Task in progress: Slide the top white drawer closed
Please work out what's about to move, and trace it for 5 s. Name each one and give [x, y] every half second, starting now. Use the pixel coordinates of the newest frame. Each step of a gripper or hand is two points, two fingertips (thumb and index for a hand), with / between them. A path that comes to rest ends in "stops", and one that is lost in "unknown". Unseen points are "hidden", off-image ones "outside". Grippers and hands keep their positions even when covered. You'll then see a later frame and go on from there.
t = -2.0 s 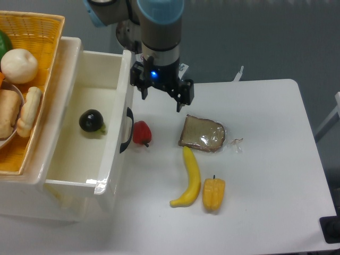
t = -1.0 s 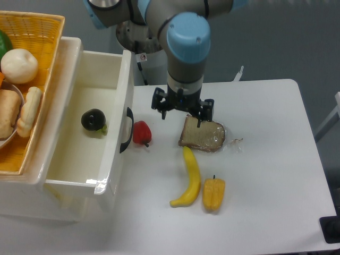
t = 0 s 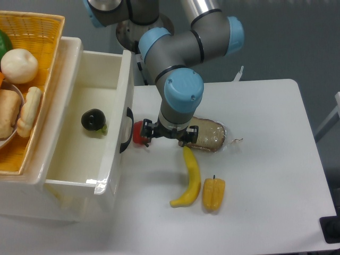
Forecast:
top white drawer: [92, 123] [91, 123] [86, 123] [80, 122] [76, 122] [74, 121] stops
dark round mangosteen: [94, 121] [91, 120] [82, 119] [67, 117] [60, 117] hidden hidden hidden hidden hidden hidden
human hand: outside outside outside outside outside outside outside outside outside [84, 254]/[93, 247] [84, 205]/[87, 184]
gripper: [179, 144]/[149, 140] [172, 147]/[143, 142] [162, 149]/[132, 142] [147, 149]/[117, 141] [138, 150]/[109, 141] [136, 151]/[107, 140] [134, 151]/[105, 140] [156, 153]/[127, 140] [207, 147]/[178, 134] [247, 133]/[218, 121] [257, 131]/[227, 120]

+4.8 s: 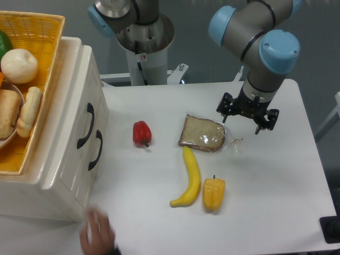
top white drawer: [72, 121] [72, 121] [92, 122] [92, 122] [92, 122] [86, 122] [77, 122] [73, 121] stops
dark round mangosteen: hidden hidden [89, 128] [97, 122] [104, 117] [95, 127] [101, 132] [120, 133] [152, 155] [189, 167] [173, 165]
red bell pepper: [142, 133] [142, 133] hidden hidden [142, 133] [142, 133] [142, 133] [143, 134] [172, 154] [212, 165] [210, 165]
yellow banana: [191, 181] [191, 181] [191, 181] [191, 181] [191, 181] [191, 181] [191, 181] [191, 181] [191, 181] [218, 184] [218, 184]
yellow bell pepper: [214, 193] [214, 193] [214, 193] [214, 193] [214, 193] [214, 193] [214, 193] [214, 193] [214, 193] [235, 202] [235, 202]
human hand: [83, 232]/[90, 209] [85, 151]/[80, 135] [125, 140]/[125, 117] [114, 128]/[123, 111] [103, 115]/[121, 104] [94, 120]/[106, 114] [100, 126]/[110, 118] [111, 130]/[127, 120] [141, 155]/[158, 143] [176, 169]/[193, 155] [162, 173]/[181, 149]
gripper: [255, 131]/[226, 120] [258, 130]/[227, 120] [263, 129]/[232, 120] [268, 126]/[237, 117] [270, 125]/[239, 116] [270, 124]/[239, 116] [269, 124]/[238, 116] [269, 124]/[239, 116] [272, 122]/[241, 115] stops

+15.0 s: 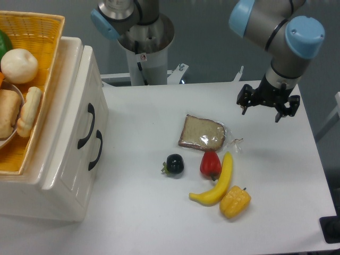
gripper: [276, 119]/[245, 112] [274, 120]/[244, 113] [270, 125]/[239, 117] [260, 133]/[229, 124] [254, 134]/[223, 124] [254, 133]/[222, 123] [253, 135]/[222, 125] [256, 132]/[224, 123] stops

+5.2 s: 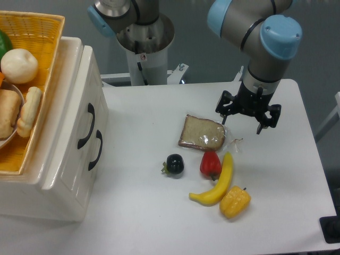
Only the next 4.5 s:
gripper: [256, 131]/[224, 122] [256, 131]/[224, 122] [257, 130]/[226, 122] [262, 127]/[230, 119] [268, 122]/[235, 115] [267, 122]/[235, 115] [262, 124]/[230, 117] [234, 130]/[203, 123] [211, 129]/[180, 125] [177, 135]/[145, 132]

